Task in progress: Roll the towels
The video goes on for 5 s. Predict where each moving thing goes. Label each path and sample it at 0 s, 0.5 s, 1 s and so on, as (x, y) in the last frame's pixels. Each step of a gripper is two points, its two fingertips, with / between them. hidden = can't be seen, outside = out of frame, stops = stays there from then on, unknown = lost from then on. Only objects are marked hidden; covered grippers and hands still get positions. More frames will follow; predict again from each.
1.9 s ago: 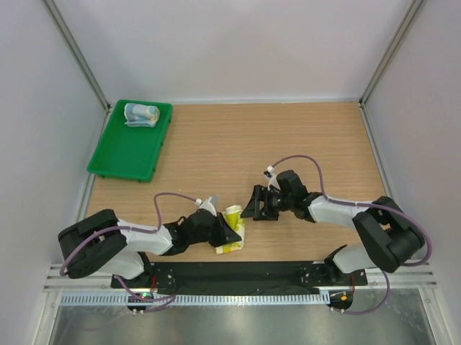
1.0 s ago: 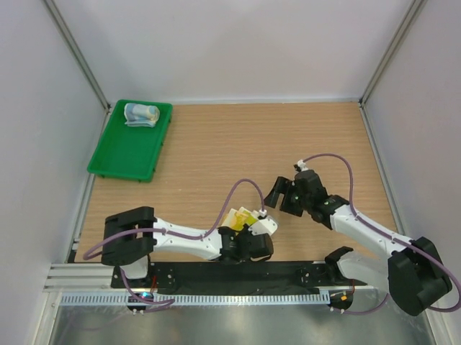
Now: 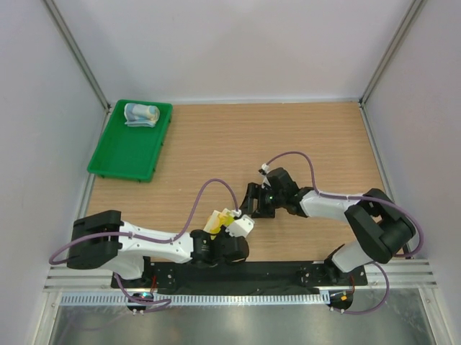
yellow and white towel: (223, 226) (223, 226) (239, 224) (244, 225) (233, 225) (214, 223) (209, 224) (206, 227) (212, 226) (224, 222) (227, 227)
robot's left gripper: (228, 244)/(230, 246) (227, 244)/(228, 245) (238, 236)/(240, 237) (242, 240)/(243, 241) (229, 237)/(230, 237) (218, 234)/(219, 234) (215, 235)/(216, 235) (211, 237)/(212, 236) (210, 236)/(219, 232) (201, 226)/(217, 224) (203, 230)/(219, 229)
robot's right gripper: (237, 213)/(251, 216) (242, 219)/(242, 220) (262, 218)/(263, 218) (275, 214)/(283, 215) (276, 201)/(286, 204) (255, 210)/(268, 214) (222, 218)/(234, 220) (212, 221)/(216, 222) (216, 220)/(217, 220) (233, 215)/(234, 215) (234, 221)/(236, 220)

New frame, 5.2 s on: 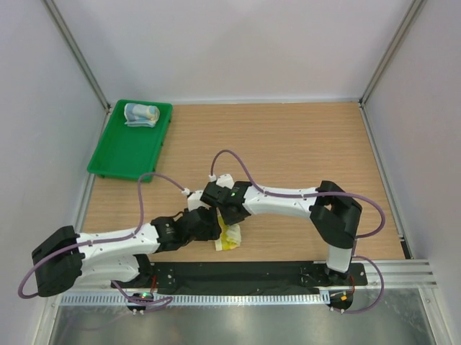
yellow and white towel: (228, 229) (224, 231) (220, 232) (209, 238) (201, 244) (202, 239) (204, 235) (208, 232) (212, 230) (215, 229) (219, 226)
robot's left gripper: (206, 229)/(220, 229) (219, 226)/(219, 226) (213, 225)/(218, 225) (191, 233)/(199, 234) (183, 237)/(195, 239) (191, 223)/(203, 223) (199, 228)/(211, 228) (199, 230)/(211, 230) (193, 234)/(212, 234) (198, 236)/(213, 233) (218, 233)/(219, 233)
robot's right gripper: (233, 221)/(234, 220) (223, 226)/(225, 226) (223, 227)/(224, 227) (209, 232)/(211, 232) (202, 237)/(204, 237) (200, 229)/(213, 227) (202, 228)/(215, 226) (207, 225)/(220, 223) (209, 224)/(222, 222) (212, 222)/(225, 221) (216, 223)/(229, 221)

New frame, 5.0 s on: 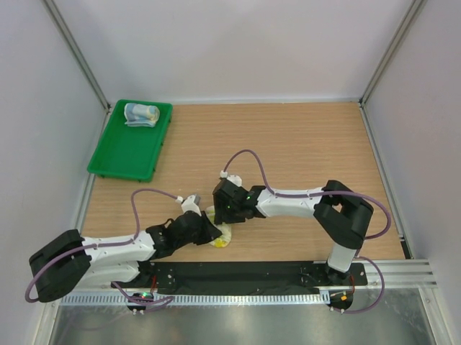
yellow and white towel: (219, 226) (210, 218) (197, 192) (169, 159) (140, 153) (125, 166) (131, 152) (137, 138) (141, 128) (141, 131) (138, 131)
robot's left gripper: (217, 233)/(219, 233) (213, 230)/(214, 230) (195, 201)/(196, 201) (170, 160)/(170, 160) (128, 149)/(129, 148) (123, 168)/(124, 167) (136, 143)/(136, 143) (142, 129)/(142, 128) (143, 133)/(148, 124) (138, 136)/(145, 122) (126, 142)/(134, 128)
robot's right gripper: (216, 223)/(229, 222) (236, 199)/(259, 201) (254, 192)/(277, 195) (255, 193)/(279, 196) (255, 195)/(278, 197) (253, 199)/(277, 200) (254, 202)/(278, 202) (255, 204)/(279, 203) (254, 203)/(278, 202) (255, 201)/(279, 201) (257, 198)/(281, 197)

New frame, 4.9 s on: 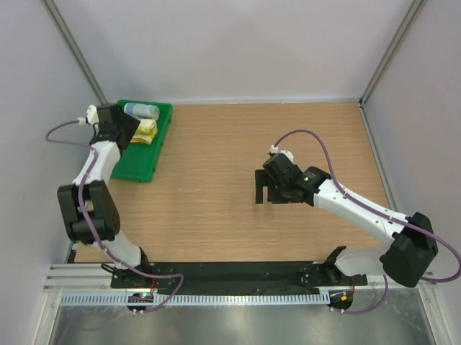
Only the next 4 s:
robot's left gripper: (129, 137)/(137, 122) (133, 162)/(147, 152) (135, 184)/(152, 177) (142, 176)/(162, 173) (136, 170)/(156, 166) stops
robot's right gripper: (257, 199)/(281, 199) (251, 200)/(274, 196) (253, 204)/(275, 196) (253, 201)/(274, 193) (250, 202)/(271, 193) (256, 192)/(280, 186) (302, 169)/(329, 171) (309, 176)/(334, 179) (309, 169)/(333, 172)

